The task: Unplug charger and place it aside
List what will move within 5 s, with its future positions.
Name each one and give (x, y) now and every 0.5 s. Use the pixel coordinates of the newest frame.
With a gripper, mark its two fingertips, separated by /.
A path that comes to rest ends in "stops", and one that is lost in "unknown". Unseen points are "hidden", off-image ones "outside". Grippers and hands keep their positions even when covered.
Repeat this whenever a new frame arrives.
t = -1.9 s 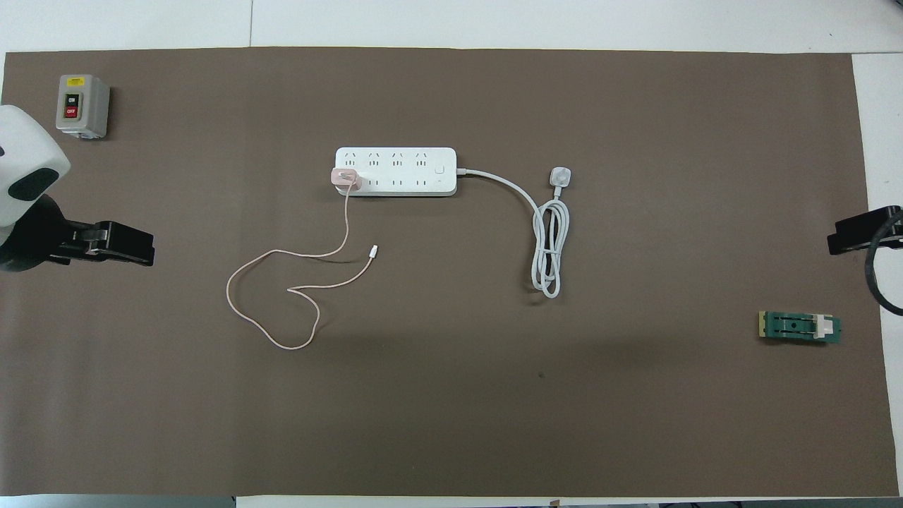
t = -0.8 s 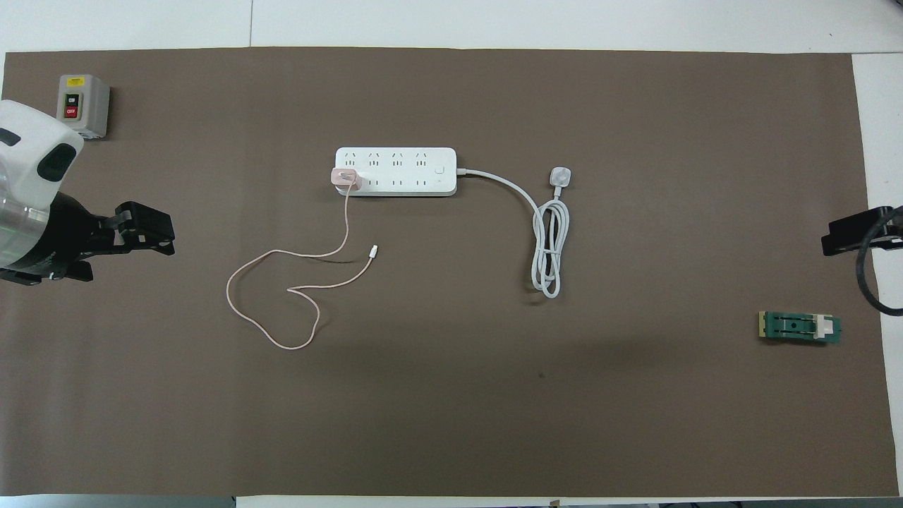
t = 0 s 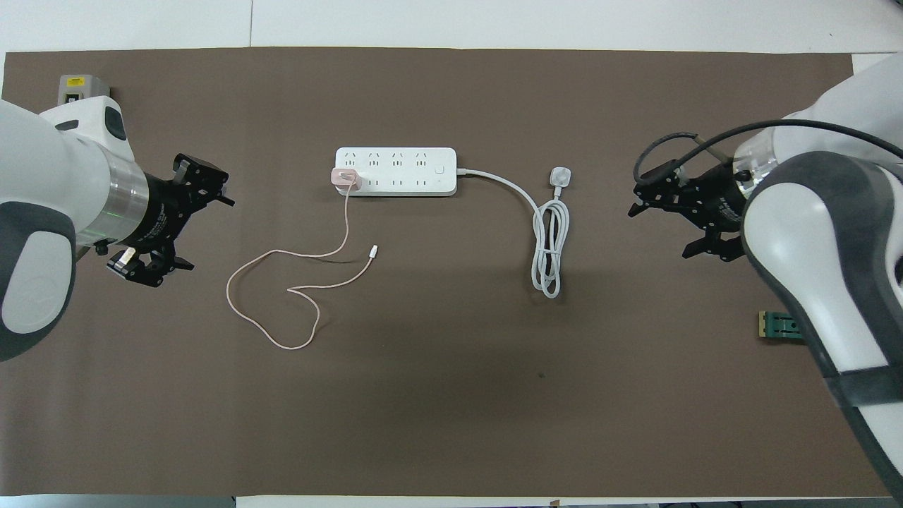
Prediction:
robot's left gripper: (223, 201)/(185, 260) (269, 176)/(252, 232) (287, 135)/(282, 190) (292, 133)/(292, 187) (323, 150)/(325, 200) (331, 153)/(333, 203) (338, 155)/(340, 205) (343, 157)/(346, 206) (345, 159)/(348, 205) (346, 172)/(347, 189) (347, 172)/(347, 189)
robot's right gripper: (685, 249)/(635, 212) (556, 229)/(531, 178) (480, 202)/(472, 152) (455, 187)/(452, 141) (447, 190)/(444, 144) (444, 193)/(439, 147) stops

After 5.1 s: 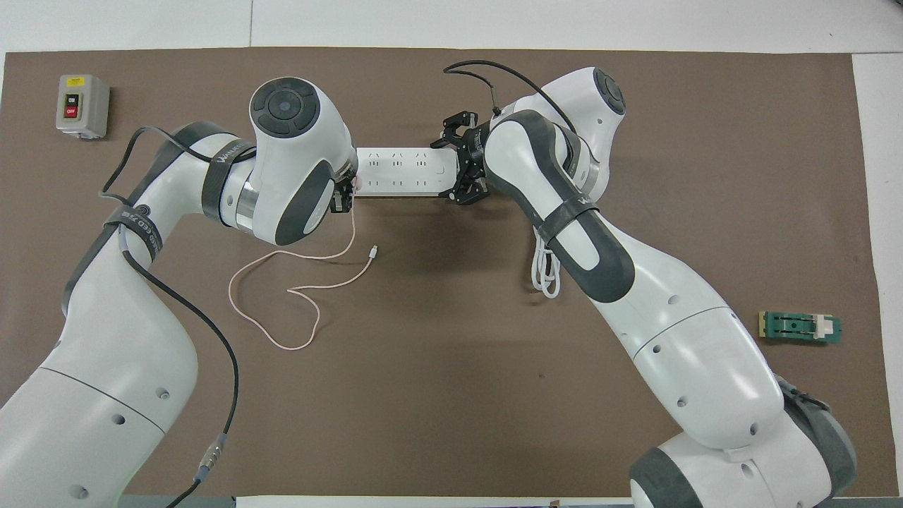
pink charger with cable: (344, 176) (344, 176) (325, 169) (292, 180) (228, 236) (174, 261) (182, 257) stops
robot's left gripper: (347, 172)/(347, 189) (347, 172)/(347, 189) (323, 160)/(323, 178) (295, 170)/(287, 187) (237, 230)/(220, 241) (184, 252)/(161, 260) (202, 240)/(149, 258) (167, 215)/(103, 230) (121, 223)/(47, 240) (137, 232)/(62, 241) (138, 249)/(63, 257)
robot's right gripper: (442, 192)/(435, 149) (442, 192)/(435, 149) (442, 192)/(435, 149) (442, 192)/(435, 149) (444, 196)/(435, 150) (450, 194)/(442, 148) (462, 200)/(453, 151) (506, 195)/(495, 142) (594, 188)/(567, 136) (695, 185)/(649, 149) (774, 176)/(717, 156)

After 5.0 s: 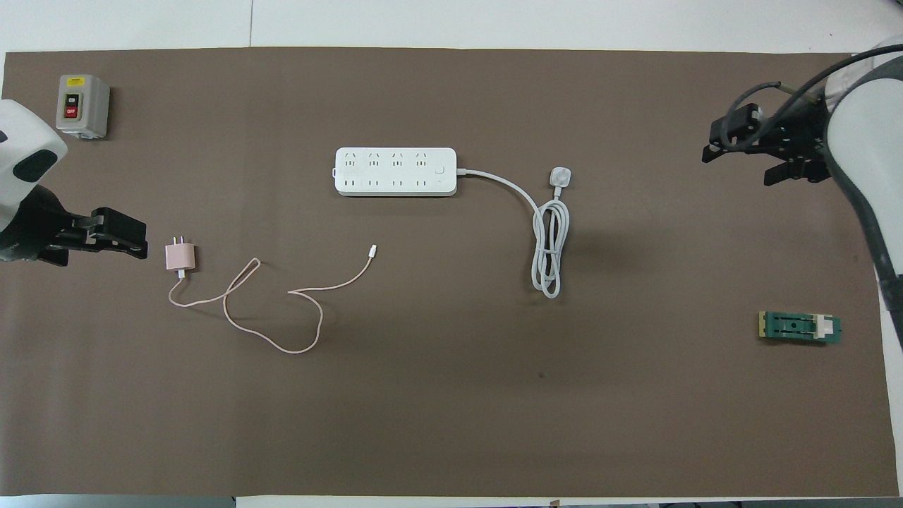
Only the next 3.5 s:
robot's left gripper: (138, 249)/(63, 257) (137, 247)/(61, 255) (139, 248)/(64, 251) (142, 249)/(69, 247) (141, 238)/(67, 238) stops
robot's right gripper: (764, 176)/(707, 155) (860, 183)/(787, 181) (895, 210)/(816, 213) outside/(823, 229) stops

